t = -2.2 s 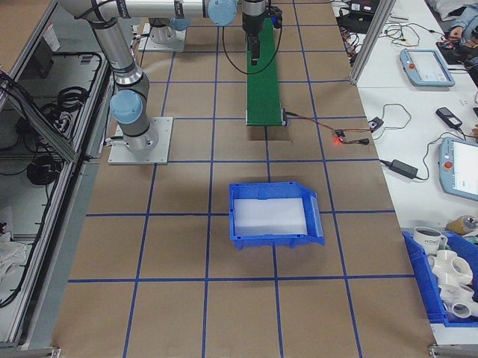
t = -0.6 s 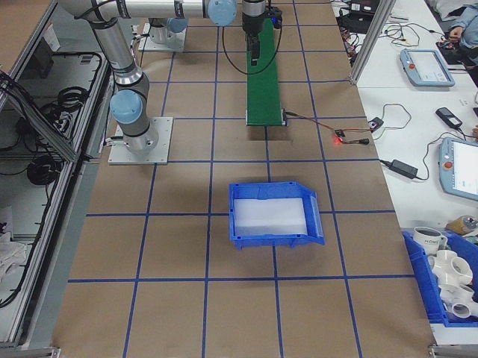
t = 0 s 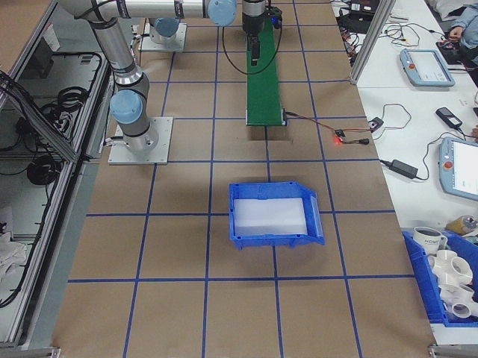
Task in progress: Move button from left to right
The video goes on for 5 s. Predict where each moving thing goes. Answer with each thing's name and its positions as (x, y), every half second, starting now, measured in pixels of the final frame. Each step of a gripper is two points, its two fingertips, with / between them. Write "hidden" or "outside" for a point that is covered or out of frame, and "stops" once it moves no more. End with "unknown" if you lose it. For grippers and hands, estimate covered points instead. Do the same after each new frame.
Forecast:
green push button: hidden hidden hidden hidden hidden (261, 27) (261, 33) (261, 40) (262, 47) (262, 55) (263, 64)
robot gripper: (255, 64)/(255, 59) (255, 64)/(255, 59) (255, 64)/(255, 59) (254, 64)/(254, 59) (253, 65)/(253, 60) (251, 66)/(252, 61) (258, 63)/(258, 58) (264, 60)/(264, 55) (269, 60)/(269, 55) (272, 63)/(272, 58) (271, 69)/(270, 64)

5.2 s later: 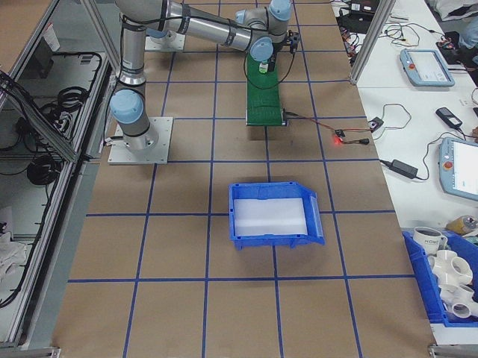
green push button: (264, 67) (264, 75) (264, 82) (265, 90) (270, 99) (276, 107) (276, 130) (273, 164) (269, 198) (268, 208) (266, 212)
robot gripper: (270, 72)/(270, 66) (268, 80)/(268, 75) (267, 88)/(266, 83) (267, 96)/(267, 92) (272, 105)/(272, 101) (278, 114)/(278, 110) (279, 137)/(279, 133) (276, 172)/(276, 167) (274, 206)/(273, 201) (272, 216)/(271, 211) (271, 221)/(270, 215)

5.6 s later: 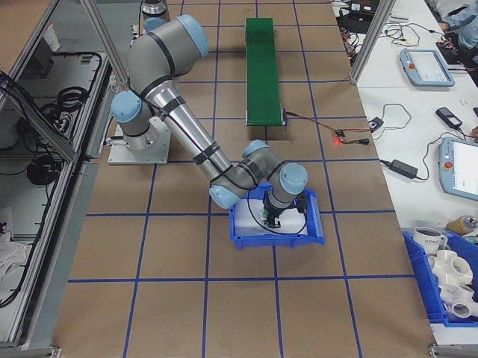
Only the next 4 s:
robot gripper: (271, 225)/(270, 216) (272, 220)/(271, 211) (273, 213)/(273, 204) (272, 155)/(272, 147) (272, 96)/(271, 90) (271, 56)/(271, 50) (269, 55)/(269, 49) (268, 57)/(268, 51) (267, 58)/(267, 53)

